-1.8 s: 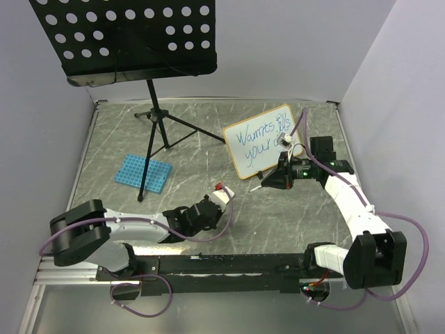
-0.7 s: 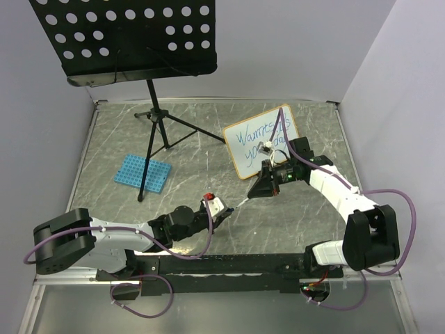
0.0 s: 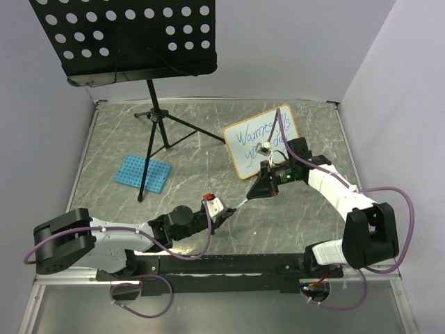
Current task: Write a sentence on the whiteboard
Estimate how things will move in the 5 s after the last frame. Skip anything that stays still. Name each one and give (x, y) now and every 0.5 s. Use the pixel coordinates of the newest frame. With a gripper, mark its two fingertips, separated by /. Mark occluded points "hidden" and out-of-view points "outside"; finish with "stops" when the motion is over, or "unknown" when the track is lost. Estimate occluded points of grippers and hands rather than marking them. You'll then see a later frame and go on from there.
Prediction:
robot's left gripper: (232, 211)/(233, 212) (232, 211)/(233, 213) (234, 210)/(235, 211) (238, 208)/(239, 210) (237, 204)/(238, 206) (238, 204)/(240, 206) (235, 185)/(245, 196) (215, 191)/(231, 210) (227, 199)/(242, 215) (227, 207)/(239, 221) (226, 207)/(236, 217)
robot's right gripper: (247, 197)/(247, 196) (246, 198)/(246, 197) (245, 199)/(245, 198) (243, 201)/(243, 200) (242, 198)/(242, 197) (242, 198)/(243, 197) (241, 203)/(241, 201) stops

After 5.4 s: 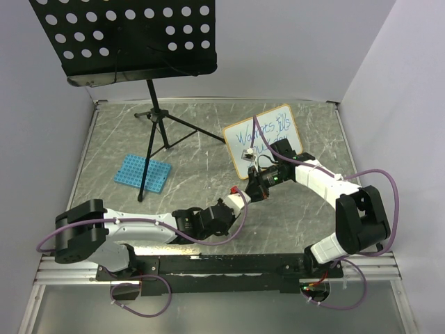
robot's left gripper: (233, 215)/(234, 215) (233, 212)/(233, 212) (233, 211)/(234, 211) (233, 209)/(234, 209) (234, 208)/(234, 209) (232, 196)/(241, 205) (221, 194)/(234, 209) (240, 199)/(250, 210) (236, 202)/(245, 210) (238, 203)/(243, 208) (238, 209)/(239, 210)

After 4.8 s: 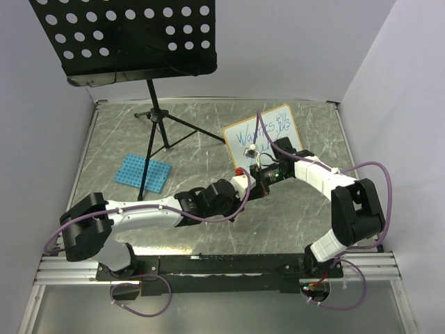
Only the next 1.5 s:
white marker pen: hidden (234, 197) (212, 194) hidden
robot's left gripper: (242, 207)/(242, 208) (230, 215)/(230, 216) (208, 201)/(208, 202) (198, 200)/(199, 200)
robot's right gripper: (241, 200)/(241, 199) (246, 198)/(248, 189) (257, 188)/(262, 175) (263, 183)/(271, 169)

